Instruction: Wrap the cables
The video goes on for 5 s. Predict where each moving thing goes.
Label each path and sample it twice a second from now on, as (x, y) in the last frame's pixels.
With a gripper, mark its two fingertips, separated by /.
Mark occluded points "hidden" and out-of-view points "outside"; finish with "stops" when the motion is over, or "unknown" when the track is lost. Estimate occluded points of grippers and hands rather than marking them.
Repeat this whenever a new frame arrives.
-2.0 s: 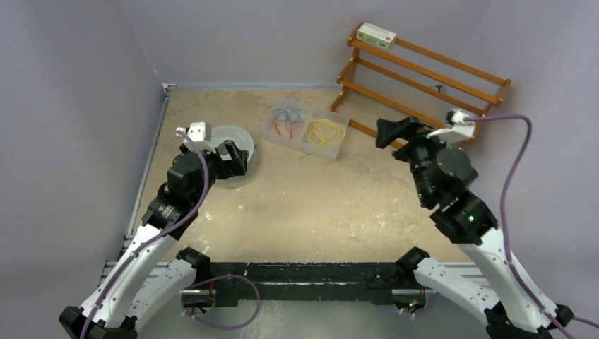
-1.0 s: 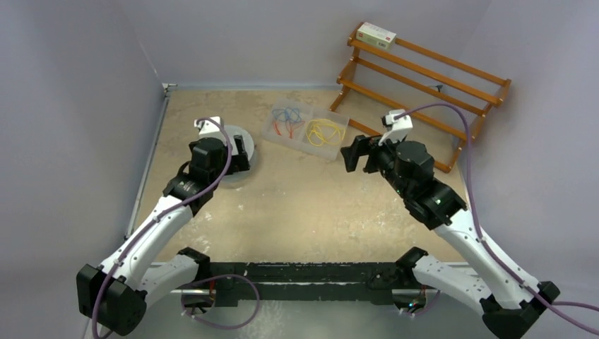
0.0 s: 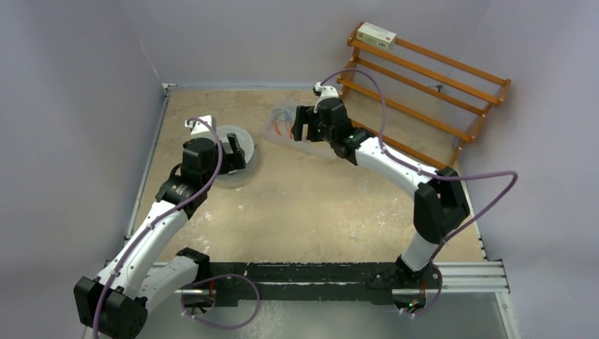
clear plastic divided tray: (305, 130) (305, 130) (305, 130) (305, 130) (305, 130) (305, 130) (318, 143) (333, 157) (342, 165) stops
yellow cable: hidden (324, 133) (324, 133) (324, 133) (324, 133) (324, 133) (337, 147) (352, 164) (360, 172) stops
blue cable: (286, 117) (286, 117) (286, 117) (286, 117) (286, 117) (286, 117) (300, 128) (317, 141) (326, 147) stops
red cable: (286, 128) (286, 128) (286, 128) (286, 128) (286, 128) (286, 128) (299, 140) (315, 155) (324, 161) stops
robot's right gripper: (293, 130)/(315, 128) (287, 123)/(307, 124) (310, 129)/(331, 135) (327, 136)/(345, 142) (337, 140)/(346, 144) (337, 145)/(341, 146) (345, 152)/(345, 152) (367, 180)/(367, 180) (376, 190)/(380, 193) (374, 181)/(383, 187) (365, 159)/(377, 164)

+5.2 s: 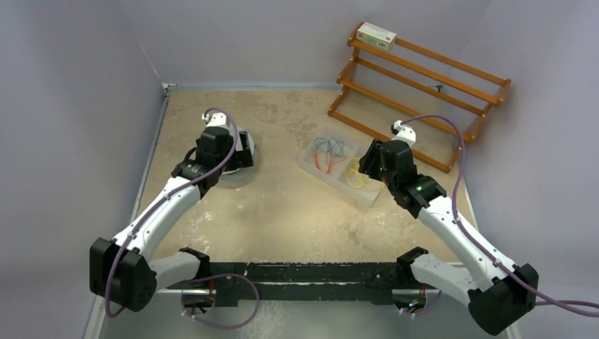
grey cable spool: (228, 155) (228, 155) (228, 155) (228, 154) (224, 153) (230, 151) (243, 148) (260, 151) (272, 148) (281, 143) (284, 134)
robot's left gripper: (222, 159)/(250, 155) (229, 150)/(257, 155) (235, 151)/(256, 160) (235, 151)/(249, 159) (239, 154)/(244, 157) (236, 149)/(239, 151) (236, 139)/(237, 139) (249, 141)/(251, 141) (268, 142)/(269, 142) (266, 137)/(267, 137) (270, 124)/(271, 123)

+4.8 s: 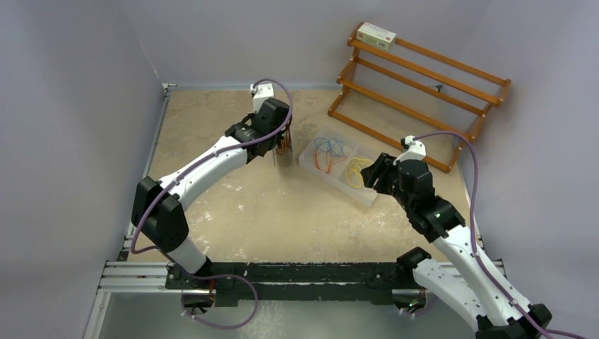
grey cable spool: (283, 138) (287, 128) stops
robot's left gripper: (269, 130)/(270, 130) (274, 119)/(275, 118) (277, 119)/(278, 119) (277, 118)/(279, 118) (276, 115)/(282, 113) (272, 115)/(286, 111) (266, 112)/(287, 106) (257, 124)/(281, 121) (244, 147)/(268, 148) (236, 152)/(260, 153) (235, 151)/(260, 152)
robot's right gripper: (363, 170)/(377, 173) (363, 170)/(377, 173) (363, 170)/(377, 173) (363, 170)/(377, 173) (363, 170)/(377, 173) (363, 170)/(377, 173) (362, 170)/(377, 173) (357, 173)/(370, 175) (359, 174)/(369, 175) (358, 168)/(365, 168) (361, 167)/(361, 167)

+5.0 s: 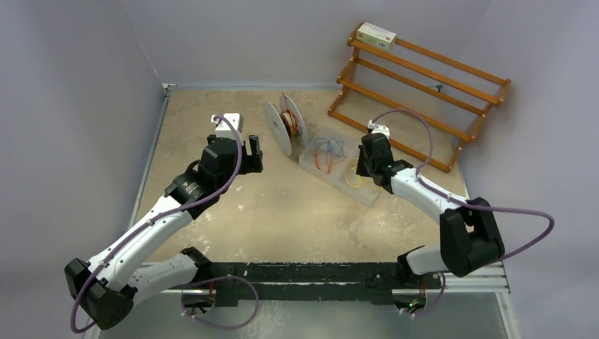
yellow cable: (362, 173) (369, 167) (377, 157) (387, 154) (398, 152) (379, 212) (355, 209) (334, 205) (327, 208) (322, 212) (321, 212)
robot's left gripper: (235, 151)/(260, 152) (236, 152)/(260, 153) (242, 154)/(266, 156) (247, 153)/(270, 156) (249, 152)/(271, 156) (248, 150)/(271, 155) (249, 144)/(272, 153) (265, 154)/(281, 171) (282, 166)/(293, 182) (286, 172)/(296, 185) (291, 179)/(293, 181)
robot's right gripper: (362, 166)/(362, 166) (377, 133)/(377, 133) (399, 111)/(399, 111) (415, 84)/(415, 84) (447, 71)/(447, 71) (414, 106)/(414, 106) (357, 135)/(357, 135) (340, 151)/(340, 151) (317, 160)/(317, 160) (301, 163)/(301, 163) (298, 164)/(298, 164)

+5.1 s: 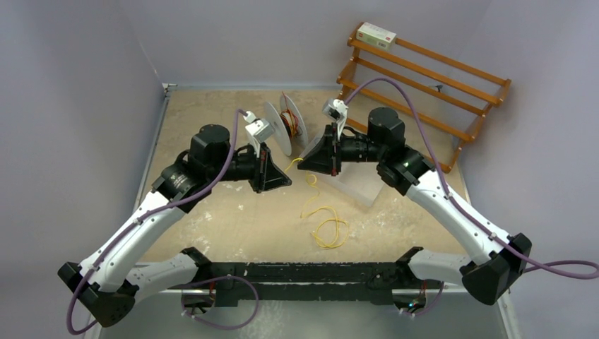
yellow cable: (321, 212) (320, 213) (312, 210) (310, 209) (311, 205) (312, 199) (330, 186) (343, 177) (330, 183) (296, 197) (284, 205)
robot's left gripper: (291, 181)/(292, 181) (288, 180)/(289, 181) (283, 173)/(284, 173) (282, 174)/(283, 174) (282, 171)/(283, 171) (271, 157)/(272, 158) (267, 165)/(268, 166) (260, 169)/(260, 170) (253, 162)/(254, 163) (249, 152)/(250, 153) (268, 167)/(268, 168)
robot's right gripper: (298, 164)/(298, 164) (301, 183)/(304, 167) (305, 200)/(314, 182) (299, 193)/(306, 178) (299, 189)/(299, 189) (322, 184)/(322, 184) (363, 155)/(363, 155) (389, 142)/(389, 142) (366, 149)/(366, 149) (337, 178)/(349, 167) (320, 181)/(325, 159)

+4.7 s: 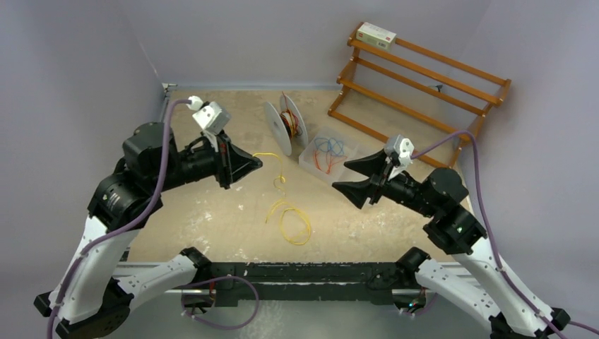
yellow cable: (285, 203) (283, 207) (283, 210) (284, 210) (284, 211) (291, 206) (324, 199) (341, 197) (345, 198) stops
robot's left gripper: (262, 161)/(262, 162) (269, 168)/(270, 169) (272, 169)/(272, 170) (272, 169)/(273, 170) (273, 169)/(273, 170) (264, 160)/(276, 176) (261, 143)/(279, 151) (266, 136)/(287, 135) (267, 125)/(288, 122) (272, 122)/(287, 120) (274, 122)/(280, 121)
robot's right gripper: (332, 181)/(343, 163) (307, 177)/(310, 158) (289, 178)/(288, 163) (280, 182)/(280, 174) (281, 176)/(281, 176) (292, 163)/(292, 163) (336, 144)/(336, 144) (359, 149)/(359, 149) (359, 158)/(359, 158) (365, 160)/(365, 160) (366, 161)/(366, 161)

